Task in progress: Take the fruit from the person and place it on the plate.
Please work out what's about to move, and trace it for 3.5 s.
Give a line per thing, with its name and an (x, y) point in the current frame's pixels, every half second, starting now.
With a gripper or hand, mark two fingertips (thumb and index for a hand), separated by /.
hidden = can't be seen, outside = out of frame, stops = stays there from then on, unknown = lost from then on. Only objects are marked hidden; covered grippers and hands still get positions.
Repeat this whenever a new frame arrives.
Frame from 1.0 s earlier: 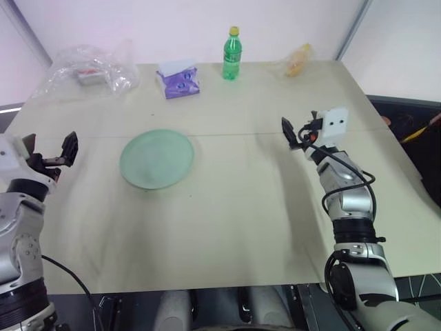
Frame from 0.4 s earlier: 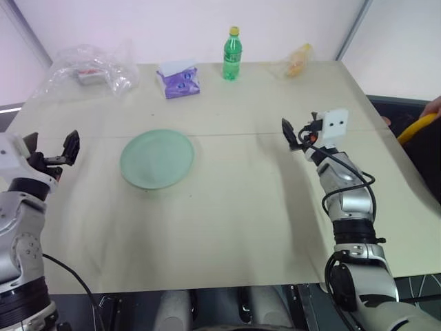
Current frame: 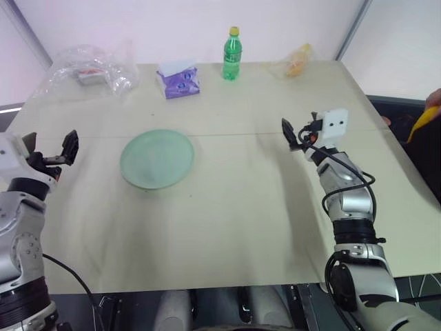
yellow banana: (422, 122) (426, 76) (166, 58) (135, 64) (141, 64) (136, 63) (138, 75) (158, 137)
left gripper: (35, 132)/(74, 130) (32, 133)/(72, 130) (32, 133)/(72, 130) (31, 134)/(71, 131) (83, 81)/(119, 88) (123, 62)/(152, 69) (131, 79)/(153, 82) (150, 137)/(164, 147)
right gripper: (283, 119)/(313, 112) (282, 119)/(312, 112) (280, 119)/(310, 113) (252, 130)/(274, 116) (236, 131)/(256, 114) stops
person's hand: (427, 108)/(435, 115) (419, 33)/(426, 42) (181, 20)/(186, 25) (146, 25)/(150, 29) (151, 23)/(155, 29) (149, 20)/(154, 27) (209, 32)/(215, 42) (415, 110)/(419, 116)

